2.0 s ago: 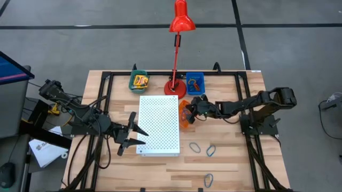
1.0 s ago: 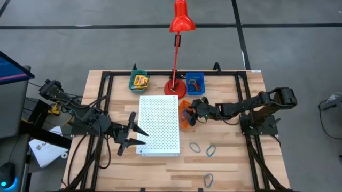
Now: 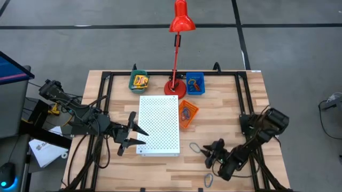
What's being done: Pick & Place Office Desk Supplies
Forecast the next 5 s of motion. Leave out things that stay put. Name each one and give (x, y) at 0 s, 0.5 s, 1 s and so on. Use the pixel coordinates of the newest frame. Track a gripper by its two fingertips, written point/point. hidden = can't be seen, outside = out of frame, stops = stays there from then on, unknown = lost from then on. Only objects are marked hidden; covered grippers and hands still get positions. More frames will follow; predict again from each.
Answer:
blue rubber band: (211, 150) (211, 150) (211, 150) (208, 145) (205, 139) (197, 129) (189, 119) (185, 114) stops
robot's right gripper: (201, 150)/(203, 146) (204, 152)/(207, 149) (207, 154)/(210, 151) (210, 153)/(211, 152) (207, 141)/(207, 141) (198, 119)/(198, 119) (190, 114)/(190, 114) (187, 114)/(187, 114) (183, 117)/(185, 113) (185, 123)/(187, 116) (192, 137)/(195, 130)

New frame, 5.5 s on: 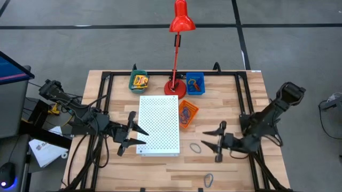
grey rubber band: (195, 148) (195, 148) (195, 148) (195, 148) (195, 147) (197, 144) (194, 130) (186, 113) stops
robot's right gripper: (202, 142)/(203, 134) (196, 135)/(197, 129) (196, 144)/(198, 139) (194, 146)/(197, 141) (194, 145)/(196, 142) (196, 142)/(196, 142) (198, 124)/(198, 124) (188, 107)/(188, 107) (190, 107)/(191, 105) (188, 109)/(191, 105) (190, 117)/(193, 112)

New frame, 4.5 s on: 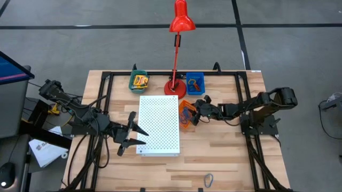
blue rubber band: (208, 180) (208, 180) (208, 180) (208, 180) (208, 180) (208, 180) (208, 180) (207, 180) (204, 152) (199, 124) (197, 107)
robot's right gripper: (188, 109)/(191, 105) (190, 117)/(193, 112) (199, 145)/(200, 141) (205, 164)/(208, 159) (209, 174)/(214, 168) (209, 179)/(214, 173) (209, 177)/(212, 173) (207, 172)/(207, 172) (206, 148)/(206, 148) (199, 121)/(199, 121) (201, 104)/(201, 104)

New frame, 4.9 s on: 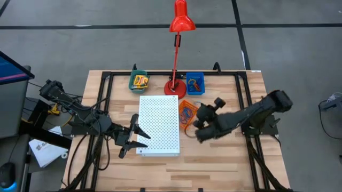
orange plastic basket: (186, 114) (186, 114) (186, 114) (186, 114) (186, 114) (186, 114) (187, 114) (190, 115) (196, 115) (194, 116) (180, 121)
blue rubber band: (184, 116) (184, 116) (184, 116) (184, 116) (184, 116) (184, 116) (185, 116) (189, 115) (195, 114) (193, 116) (180, 123)
grey rubber band: (188, 113) (188, 113) (188, 113) (188, 113) (188, 113) (188, 113) (188, 113) (192, 112) (198, 112) (197, 113) (184, 120)
blue rubber band: (197, 107) (196, 107) (188, 111) (187, 112) (186, 112) (186, 112) (187, 112) (191, 112) (198, 111) (195, 113) (183, 119)
robot's left gripper: (150, 139)/(148, 146) (150, 139)/(148, 146) (150, 139)/(148, 146) (151, 134)/(149, 142) (151, 133)/(149, 140) (151, 133)/(149, 140) (151, 133)/(149, 140) (151, 133)/(149, 140) (151, 132)/(149, 140) (152, 131)/(150, 141) (142, 114)/(143, 124)
robot's right gripper: (202, 103)/(202, 103) (196, 103)/(196, 103) (190, 106)/(190, 106) (189, 106)/(192, 102) (193, 105)/(197, 100) (192, 109)/(196, 105) (194, 109)/(194, 108) (199, 109)/(199, 109) (210, 110)/(210, 110) (207, 111)/(207, 111) (194, 117)/(194, 117)

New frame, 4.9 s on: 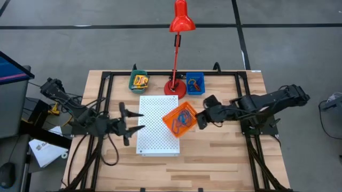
orange plastic basket: (181, 119) (174, 129) (166, 139) (162, 136) (160, 137) (158, 138) (157, 138) stops
blue rubber band: (182, 121) (174, 130) (167, 140) (164, 138) (161, 138) (160, 138) (159, 139) stops
grey rubber band: (185, 118) (178, 128) (172, 139) (168, 136) (166, 137) (164, 137) (163, 138) stops
blue rubber band: (184, 117) (177, 127) (170, 138) (167, 135) (165, 135) (163, 136) (162, 137) stops
robot's left gripper: (145, 116)/(146, 126) (133, 106)/(135, 115) (127, 98)/(131, 107) (125, 96)/(129, 105) (122, 94)/(126, 102) (122, 94)/(126, 102) (122, 94)/(126, 102) (122, 94)/(126, 102) (122, 94)/(126, 102) (122, 85)/(128, 91) (130, 59)/(136, 64)
robot's right gripper: (196, 115)/(196, 115) (184, 130)/(184, 130) (182, 141)/(182, 141) (172, 139)/(173, 139) (175, 140)/(176, 140) (173, 140)/(174, 140) (168, 140)/(170, 140) (170, 138)/(172, 137) (182, 133)/(184, 131) (185, 134)/(186, 132) (200, 127)/(202, 126)

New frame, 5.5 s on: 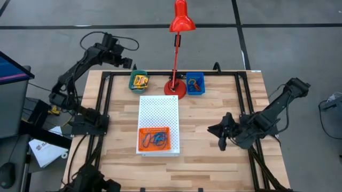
green basket with yellow packs: (138, 82) (138, 82) (138, 82) (139, 81) (141, 80) (136, 78) (137, 82) (141, 95) (146, 105) (149, 110) (150, 111)
robot's left gripper: (125, 63)/(130, 65) (122, 74)/(128, 75) (126, 81)/(132, 83) (128, 85)/(131, 86) (133, 82)/(133, 82) (128, 79)/(128, 79) (127, 83)/(127, 83) (132, 95)/(132, 95) (135, 107)/(135, 107) (140, 112)/(140, 112) (139, 112)/(139, 112)
robot's right gripper: (208, 130)/(208, 128) (208, 127)/(208, 125) (207, 128)/(208, 126) (207, 130)/(207, 127) (208, 134)/(209, 131) (210, 136)/(210, 134) (210, 136)/(211, 134) (209, 139)/(210, 137) (208, 141)/(208, 139) stops

